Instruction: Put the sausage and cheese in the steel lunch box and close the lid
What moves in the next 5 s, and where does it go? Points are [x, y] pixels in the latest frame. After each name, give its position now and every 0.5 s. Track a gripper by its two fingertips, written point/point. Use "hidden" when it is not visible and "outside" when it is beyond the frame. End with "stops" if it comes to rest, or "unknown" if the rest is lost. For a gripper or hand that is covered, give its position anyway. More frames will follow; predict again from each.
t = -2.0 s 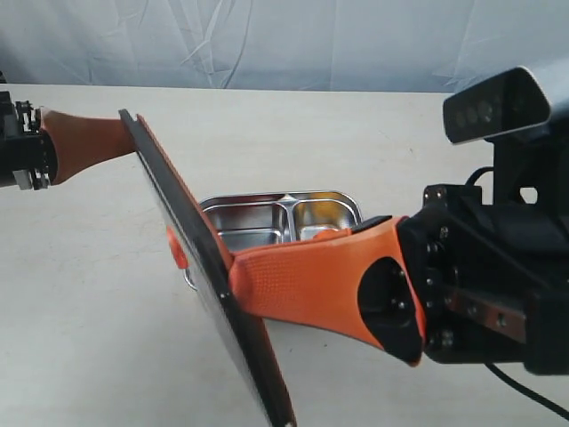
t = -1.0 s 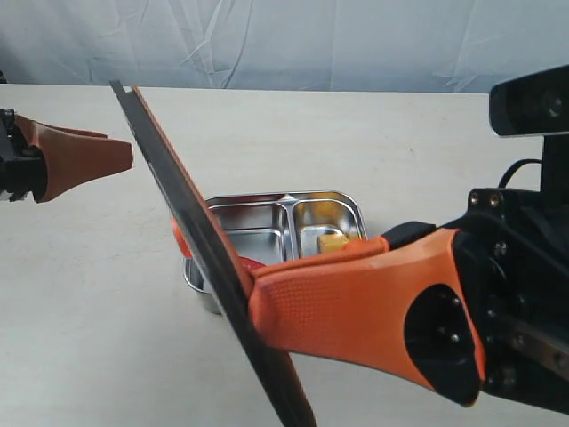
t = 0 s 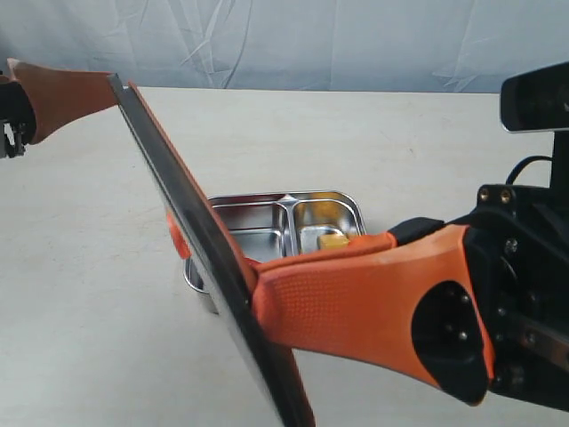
dark transparent lid with orange valve: [198, 240] [199, 231] [200, 221] [201, 215] [201, 210] [201, 205] [203, 202] [206, 200] [214, 193] [237, 205] [242, 185]
robot's left gripper: [101, 94]/[119, 84] [50, 74]/[83, 69] [25, 78]/[65, 106] outside [5, 86]/[15, 152] [38, 49]/[55, 121] [31, 27]/[53, 100] [39, 28]/[77, 95] [137, 100]/[172, 142] [131, 118]/[144, 156] [79, 141]/[93, 142]
robot's right gripper: [260, 289]/[259, 288] [261, 275]/[260, 273] [261, 273]/[260, 271] [263, 265]/[262, 263] [263, 261]/[263, 259] [264, 255]/[263, 254] [265, 251]/[264, 250] [265, 250]/[264, 249] [267, 239]/[266, 237] [286, 238]/[285, 237] [289, 222]/[289, 221]

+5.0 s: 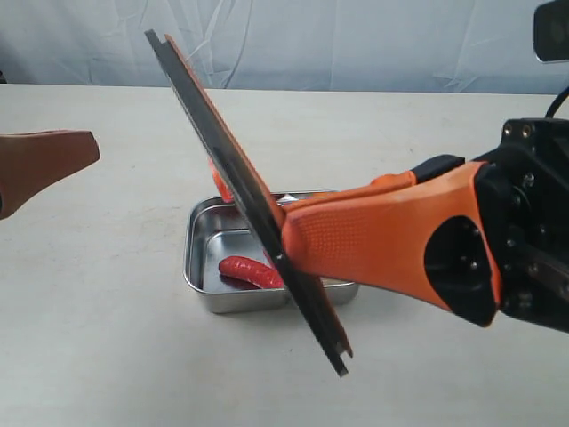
dark transparent lid with orange valve: [242, 185] [247, 217] [252, 250] [252, 231] [251, 230] [243, 224] [236, 218] [229, 212] [226, 216] [229, 208] [235, 209]
robot's left gripper: [79, 141]/[93, 142] [82, 148]/[94, 143] [74, 94]/[96, 114] [137, 125]/[163, 179] [144, 129]/[167, 188] [169, 111]/[182, 165] [175, 123]/[182, 180] [169, 114]/[176, 160] [158, 126]/[169, 176] [154, 107]/[170, 157] [166, 97]/[176, 151]
robot's right gripper: [289, 222]/[289, 221] [289, 233]/[289, 232] [293, 271]/[293, 270] [295, 258]/[295, 256] [297, 259]/[297, 257] [279, 291]/[279, 288] [280, 257]/[279, 255] [264, 260]/[264, 258] [261, 254]/[262, 252] [261, 248]/[261, 246] [256, 254]/[256, 252]

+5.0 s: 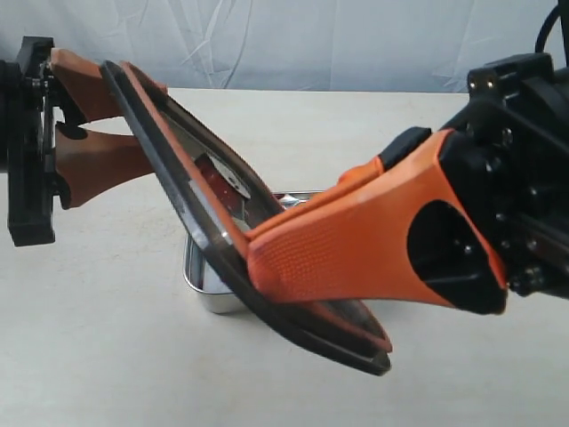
dark transparent lid with orange valve: [235, 209] [201, 234] [196, 216] [220, 179] [228, 151] [259, 138] [262, 135] [224, 134] [232, 142] [244, 169] [240, 196]
robot's left gripper: [166, 97]/[176, 151] [163, 109]/[169, 171] [143, 83]/[154, 155] [151, 106]/[164, 164] [148, 113]/[159, 152] [143, 128]/[152, 152] [151, 120]/[159, 142] [147, 142]/[156, 150] [161, 152]/[169, 152] [175, 172]/[180, 163] [183, 198]/[185, 188]
robot's right gripper: [256, 254]/[256, 252] [220, 342]/[220, 338] [269, 315]/[269, 311] [309, 183]/[309, 181] [319, 117]/[319, 116] outside [345, 54]/[345, 54] [419, 26]/[419, 26] [428, 83]/[435, 85] [418, 127]/[429, 131] [426, 129]/[438, 133]

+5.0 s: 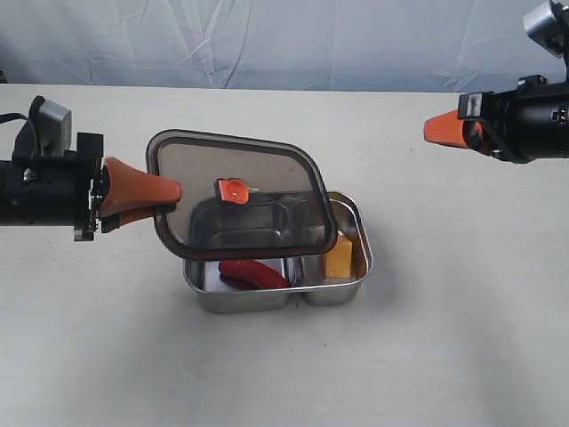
dark transparent lid with orange valve: [240, 196] [257, 181] [271, 184] [270, 180] [270, 184] [265, 184] [259, 193] [252, 202] [253, 204] [260, 202] [265, 209]
robot's left gripper: [183, 198]/[185, 188] [194, 184]/[197, 174] [206, 188]/[209, 178] [206, 188]/[209, 179] [205, 191]/[208, 181] [201, 170]/[203, 159] [196, 161]/[198, 150] [176, 225]/[183, 218] [175, 244]/[187, 235] [187, 226]/[201, 219] [187, 231]/[203, 224]
robot's right gripper: [426, 129]/[438, 133] [405, 164]/[415, 170] [366, 197]/[378, 212] [370, 197]/[370, 198] [370, 198]/[371, 199] [349, 197]/[362, 212] [348, 182]/[355, 193] [354, 206]/[359, 213] [340, 212]/[345, 215] [345, 207]/[351, 211] [349, 239]/[355, 243]

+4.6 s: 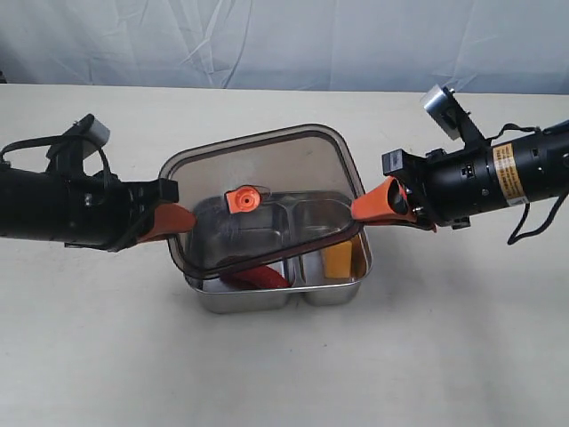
dark transparent lid with orange valve: [261, 202] [266, 210] [270, 218] [274, 224] [276, 219] [278, 213] [277, 213] [274, 212] stops
robot's left gripper: [188, 229]/[203, 221] [186, 230]/[202, 223] [194, 215]/[211, 210] [194, 231]/[212, 226] [193, 232]/[212, 228] [195, 237]/[214, 234] [194, 238]/[218, 233] [190, 233]/[226, 226] [188, 226]/[224, 219] [187, 228]/[223, 223] [187, 230]/[233, 223]
robot's right gripper: [346, 212]/[352, 215] [348, 240]/[354, 244] [351, 267]/[356, 271] [354, 262]/[359, 265] [355, 250]/[361, 253] [359, 241]/[364, 244] [359, 241]/[364, 244] [356, 240]/[361, 243] stops

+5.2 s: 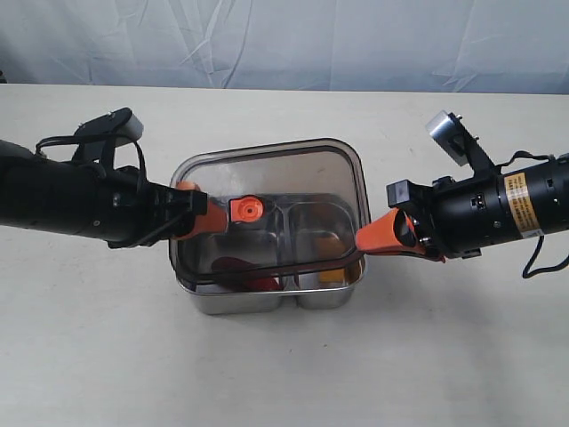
dark transparent lid with orange valve: [270, 211] [261, 206] [263, 215] [263, 226] [268, 245] [268, 245] [268, 246] [268, 246] [268, 246] [270, 242] [275, 240]
robot's left gripper: [187, 230]/[234, 222] [172, 219]/[222, 216] [175, 223]/[224, 218] [170, 240]/[220, 239] [166, 239]/[217, 238] [164, 237]/[214, 239] [171, 228]/[193, 228] [175, 229]/[190, 229] [131, 233]/[131, 233] [172, 258]/[172, 258] [186, 246]/[186, 246]
robot's right gripper: [354, 242]/[359, 244] [347, 244]/[352, 246] [342, 237]/[360, 248] [338, 236]/[360, 249] [349, 244]/[373, 256] [356, 249]/[381, 261] [367, 231]/[382, 237] stops

